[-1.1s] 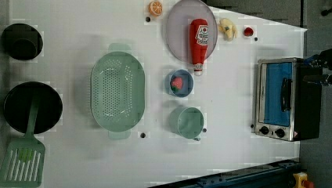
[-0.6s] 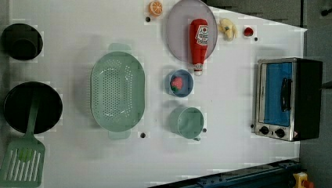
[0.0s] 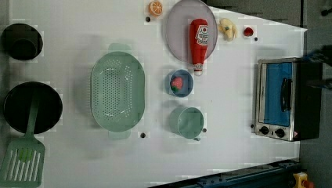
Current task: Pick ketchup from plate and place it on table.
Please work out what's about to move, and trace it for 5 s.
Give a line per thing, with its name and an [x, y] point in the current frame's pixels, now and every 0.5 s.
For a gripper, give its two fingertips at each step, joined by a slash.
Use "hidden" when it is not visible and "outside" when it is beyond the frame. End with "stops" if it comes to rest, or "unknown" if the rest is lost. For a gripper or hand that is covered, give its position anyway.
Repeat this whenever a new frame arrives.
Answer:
red plush ketchup bottle: [199, 44] [199, 44] [198, 44] [197, 43] [197, 40] [201, 37] [213, 40] [254, 43] [267, 68] [257, 93] [223, 108]
robot gripper: [301, 60]/[307, 83] [250, 57]/[263, 73] [214, 53]/[227, 61] [199, 45]/[205, 45] [192, 40]/[197, 39] [194, 36]/[198, 36] [206, 38]/[212, 37] [244, 40]/[251, 39] [258, 64]/[265, 64] [250, 89]/[256, 89] [217, 105]/[223, 104]

